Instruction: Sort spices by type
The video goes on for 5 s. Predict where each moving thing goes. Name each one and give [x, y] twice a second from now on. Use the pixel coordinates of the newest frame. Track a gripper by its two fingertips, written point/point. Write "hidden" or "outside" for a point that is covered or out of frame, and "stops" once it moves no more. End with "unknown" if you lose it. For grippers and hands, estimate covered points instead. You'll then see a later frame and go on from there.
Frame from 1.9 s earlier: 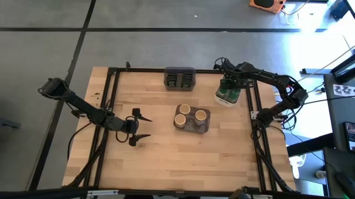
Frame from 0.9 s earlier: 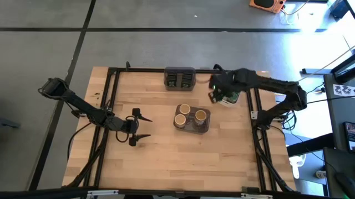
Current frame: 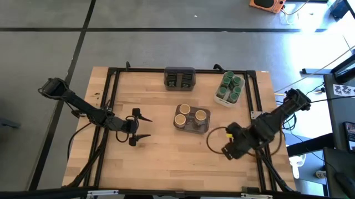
small black spice tin: [251, 191] [251, 191] hidden hidden hidden hidden [251, 168] [237, 149] hidden hidden hidden
robot's right gripper: [229, 150]/[238, 143] [232, 175]/[240, 168] [244, 195]/[251, 186] [248, 198]/[254, 188] [249, 195]/[255, 185] [253, 196]/[257, 186] [248, 187]/[250, 183] [225, 165]/[228, 161] [208, 140]/[210, 136] [194, 113]/[196, 108] [184, 92]/[185, 88]

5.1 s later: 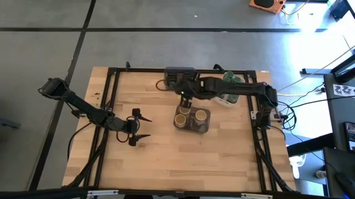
robot's right gripper: [184, 90]/[185, 85] [181, 84]/[182, 80] [180, 86]/[181, 82] [179, 87]/[180, 83] [177, 88]/[178, 83] [172, 87]/[174, 81] [173, 90]/[175, 83] [180, 113]/[180, 108] [187, 111]/[187, 109] [197, 108]/[198, 106] [205, 112]/[205, 110]

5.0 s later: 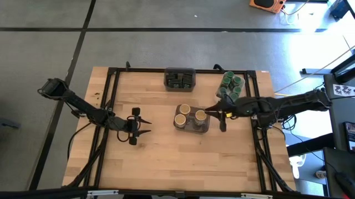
robot's left gripper: [152, 124]/[151, 130] [152, 124]/[151, 130] [152, 124]/[151, 130] [152, 124]/[151, 130] [150, 125]/[149, 132] [142, 122]/[141, 125] [138, 123]/[138, 123] [140, 112]/[140, 112] [140, 106]/[140, 107] stops
robot's right gripper: [205, 112]/[205, 110] [209, 115]/[209, 114] [216, 113]/[216, 111] [221, 111]/[221, 110] [223, 119]/[223, 117] stops

